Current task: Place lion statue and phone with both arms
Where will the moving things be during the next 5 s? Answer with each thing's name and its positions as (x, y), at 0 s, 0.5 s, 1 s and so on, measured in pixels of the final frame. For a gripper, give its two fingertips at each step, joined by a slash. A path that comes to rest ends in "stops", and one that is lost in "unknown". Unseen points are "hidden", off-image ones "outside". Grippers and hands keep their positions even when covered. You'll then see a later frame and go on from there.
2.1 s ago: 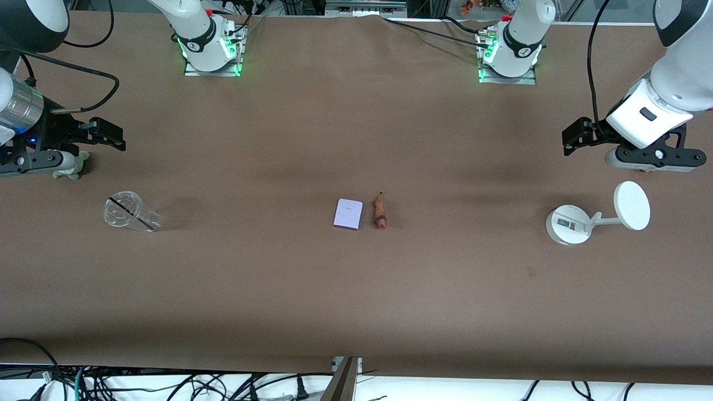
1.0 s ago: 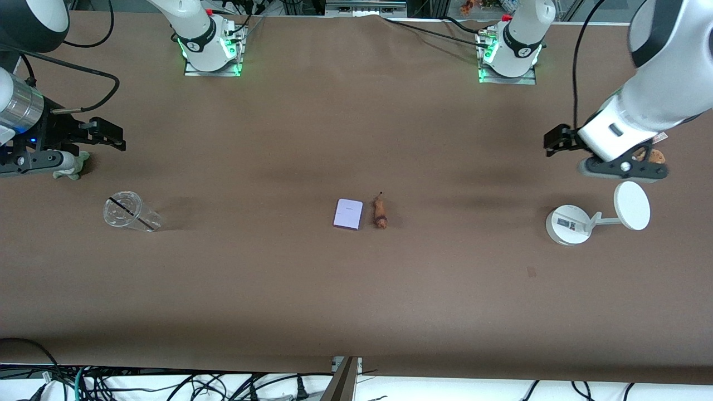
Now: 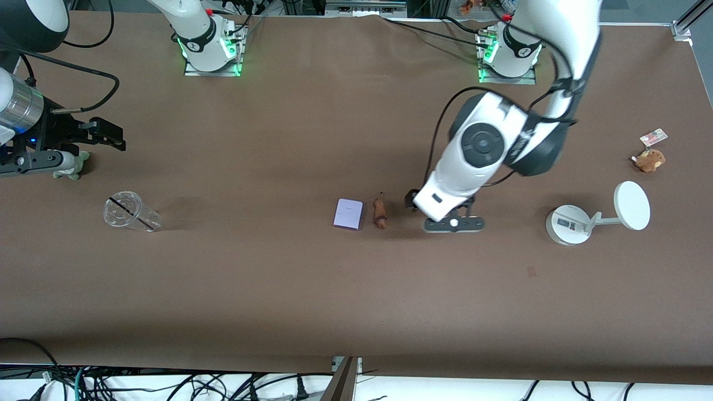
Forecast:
small brown lion statue: (380, 212) hidden hidden hidden hidden hidden hidden (525, 227) stops
robot's left gripper: (414, 208)/(448, 208) (368, 209)/(398, 208) (368, 212)/(398, 213) (374, 216)/(389, 217) (392, 219)/(404, 220) (481, 230)/(495, 229) (533, 233)/(546, 234) (521, 231)/(533, 233) (519, 232)/(541, 235) (538, 228)/(574, 232) (574, 206)/(618, 210)
robot's right gripper: (80, 152)/(122, 147) (84, 152)/(127, 147) (85, 152)/(127, 147) (97, 153)/(139, 148) (144, 158)/(184, 157) (212, 178)/(249, 181) (268, 200)/(302, 207) (302, 221)/(332, 228) (321, 225)/(349, 231) (331, 223)/(359, 228) (334, 222)/(363, 226)

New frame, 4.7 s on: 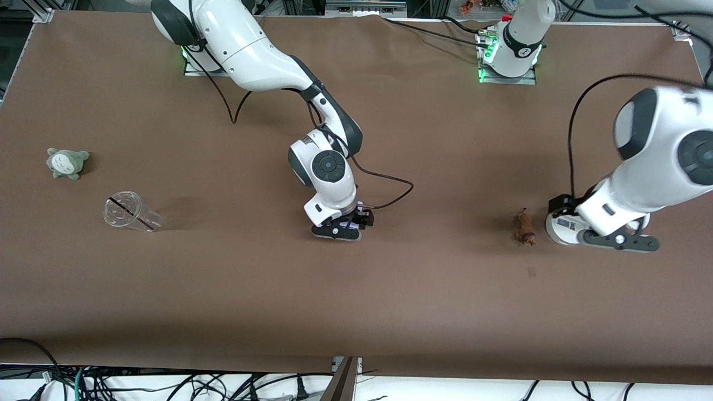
lavender folded phone: (349, 214) (349, 214) (349, 214) (336, 219) (294, 222) (251, 225) (213, 227) (204, 225) (192, 224) stops
robot's left gripper: (553, 215)/(594, 219) (582, 197)/(628, 201) (584, 188)/(630, 193) (575, 159)/(621, 162) (570, 157)/(615, 162) stops
robot's right gripper: (335, 222)/(363, 226) (334, 222)/(362, 226) (334, 223)/(360, 226) (322, 228)/(347, 231) (262, 230)/(291, 230) (212, 234)/(242, 234) (197, 240)/(224, 239) (191, 237)/(217, 235) (178, 236)/(204, 234) stops

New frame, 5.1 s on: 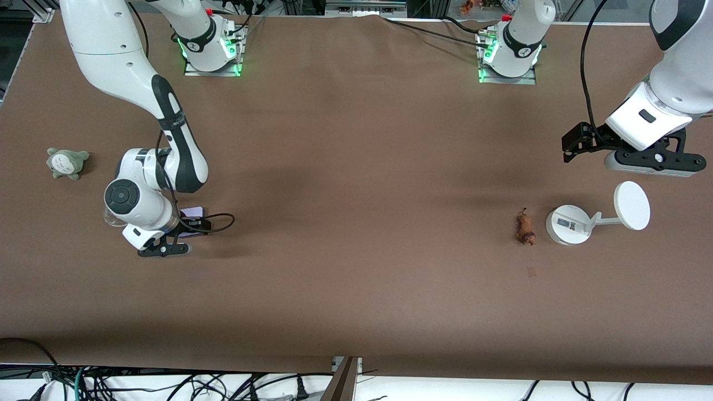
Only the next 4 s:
robot's right gripper: (175, 233)/(205, 231) (169, 231)/(200, 228) (142, 198)/(177, 196) (96, 157)/(138, 156) (85, 150)/(128, 150) (84, 145)/(127, 145) (77, 128)/(119, 127) stops

